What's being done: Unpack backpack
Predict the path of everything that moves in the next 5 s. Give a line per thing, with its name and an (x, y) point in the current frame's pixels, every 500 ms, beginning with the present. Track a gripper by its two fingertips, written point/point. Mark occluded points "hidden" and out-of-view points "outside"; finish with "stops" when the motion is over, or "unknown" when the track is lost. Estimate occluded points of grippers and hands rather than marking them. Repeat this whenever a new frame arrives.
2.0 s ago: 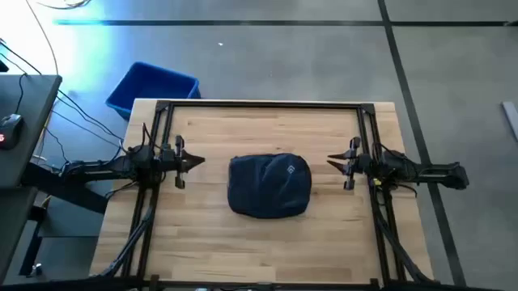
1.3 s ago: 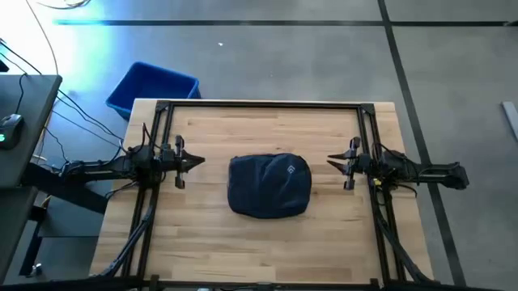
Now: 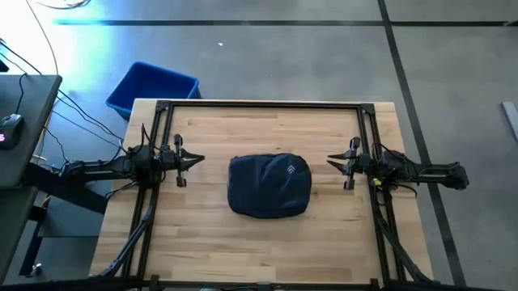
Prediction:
dark blue zippered backpack pouch: (270, 186) (270, 186) (270, 186) (270, 186) (270, 186) (270, 186) (271, 182) (277, 176) (275, 183) (272, 189) (269, 189)
robot's right gripper: (326, 160)/(327, 157) (364, 185)/(363, 181) (371, 176)/(371, 171) (296, 144)/(296, 140) (293, 159)/(301, 149) (289, 169)/(298, 159) (290, 171)/(294, 166) (288, 134)/(288, 134) (246, 154)/(246, 154) (245, 200)/(245, 200) (240, 192)/(238, 191)

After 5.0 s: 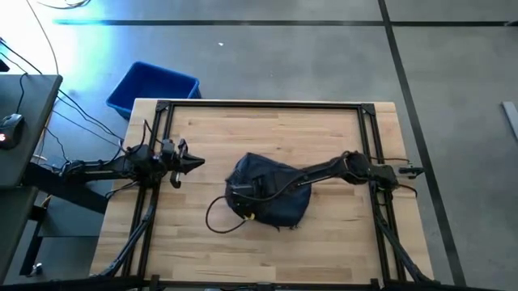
dark blue zippered backpack pouch: (269, 189) (266, 190) (265, 189) (265, 188) (257, 180) (251, 174) (249, 175) (250, 175) (257, 178) (267, 177) (270, 178)
robot's left gripper: (205, 162)/(205, 162) (202, 173)/(202, 173) (198, 172)/(198, 172) (200, 182)/(200, 182) (212, 196)/(212, 196) (243, 215)/(243, 215) (259, 208)/(260, 214) (254, 208)/(254, 208) (229, 185)/(229, 185) (225, 205)/(225, 205) (231, 212)/(231, 212)
robot's right gripper: (240, 192)/(238, 191) (250, 204)/(242, 191) (303, 230)/(296, 219) (290, 214)/(288, 207) (273, 208)/(273, 208) (267, 198)/(267, 198) (264, 202)/(264, 202) (264, 205)/(264, 205) (272, 212)/(272, 212) (303, 197)/(303, 196) (293, 212)/(294, 200)

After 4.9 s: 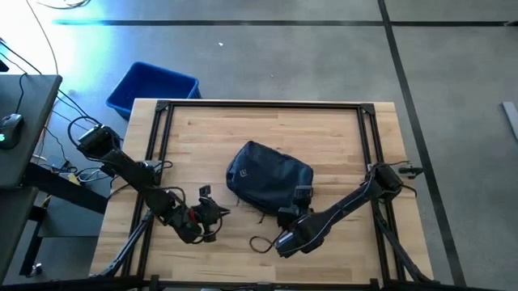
dark blue zippered backpack pouch: (270, 178) (270, 178) (270, 178) (270, 178) (270, 178) (267, 183) (266, 186) (273, 188) (268, 191) (259, 193) (258, 188)
robot's left gripper: (230, 212)/(230, 212) (239, 201)/(240, 205) (239, 195)/(242, 202) (237, 190)/(239, 197) (240, 191)/(240, 191) (238, 210)/(238, 210) (230, 209)/(230, 209) (229, 209)/(229, 209) (216, 189)/(216, 189) (210, 185)/(210, 186) (203, 201)/(205, 209)
robot's right gripper: (297, 208)/(298, 199) (279, 222)/(280, 207) (267, 229)/(267, 214) (266, 229)/(266, 215) (257, 226)/(259, 212) (248, 213)/(251, 200) (253, 207)/(253, 206) (269, 209)/(269, 209) (256, 222)/(256, 216) (267, 258)/(271, 245) (255, 239)/(262, 229)

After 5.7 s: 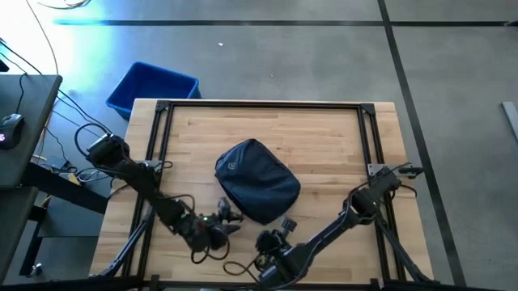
dark blue zippered backpack pouch: (257, 181) (257, 181) (258, 181) (258, 181) (256, 180) (254, 183) (253, 192) (253, 194) stops
robot's left gripper: (245, 219)/(242, 226) (258, 203)/(255, 210) (260, 207)/(260, 207) (260, 207)/(260, 207) (259, 209)/(259, 209) (257, 214)/(257, 214) (254, 219)/(254, 219) (244, 220)/(244, 220) (246, 239)/(245, 240) (265, 230)/(260, 235) (270, 229)/(269, 231)
robot's right gripper: (266, 231)/(266, 231) (266, 241)/(267, 239) (264, 235)/(269, 228) (259, 231)/(265, 225) (259, 215)/(263, 212) (273, 218)/(273, 217) (282, 220)/(282, 219) (286, 212)/(286, 212) (285, 211)/(285, 211) (282, 219)/(283, 219) (278, 221)/(278, 221)

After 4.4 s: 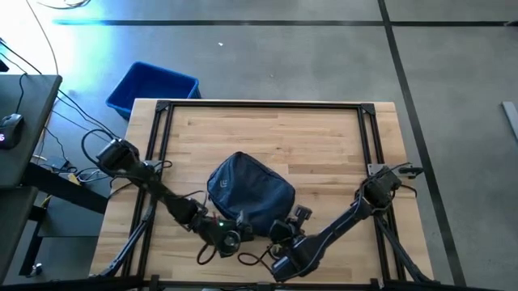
dark blue zippered backpack pouch: (251, 194) (250, 195) (248, 198) (244, 202) (240, 200) (240, 200) (240, 200) (243, 200) (252, 200) (245, 203) (235, 201)
robot's left gripper: (260, 234)/(255, 239) (270, 227)/(268, 232) (258, 238)/(258, 238) (236, 228)/(236, 228) (217, 204)/(217, 204) (213, 219)/(213, 219) (210, 199)/(208, 206) (213, 191)/(211, 197) (215, 201)/(213, 208) (234, 221)/(232, 229) (252, 230)/(249, 238)
robot's right gripper: (283, 218)/(283, 218) (278, 222)/(278, 222) (287, 216)/(287, 216) (289, 203)/(289, 203) (286, 205)/(286, 205) (285, 204)/(285, 204) (286, 206)/(286, 206) (287, 208)/(287, 208) (301, 196)/(301, 196) (284, 215)/(284, 215) (262, 224)/(262, 224)

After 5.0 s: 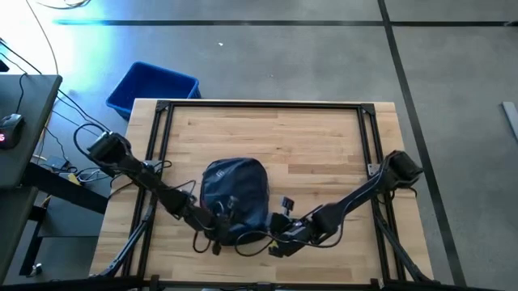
dark blue zippered backpack pouch: (235, 201) (235, 202) (235, 203) (235, 204) (232, 211) (233, 208) (235, 203) (237, 192) (238, 167) (240, 175) (240, 175)
robot's left gripper: (252, 230)/(249, 238) (254, 230)/(253, 236) (253, 228)/(251, 236) (252, 227)/(252, 227) (237, 256)/(237, 256) (233, 250)/(233, 250) (245, 193)/(245, 193) (257, 121)/(257, 121) (249, 98)/(250, 101) (238, 100)/(242, 109) (214, 151)/(215, 161)
robot's right gripper: (262, 224)/(262, 224) (260, 229)/(260, 229) (260, 229)/(260, 229) (261, 231)/(261, 231) (261, 212)/(261, 212) (272, 186)/(272, 186) (274, 187)/(275, 186) (269, 195)/(275, 188) (263, 199)/(267, 192) stops

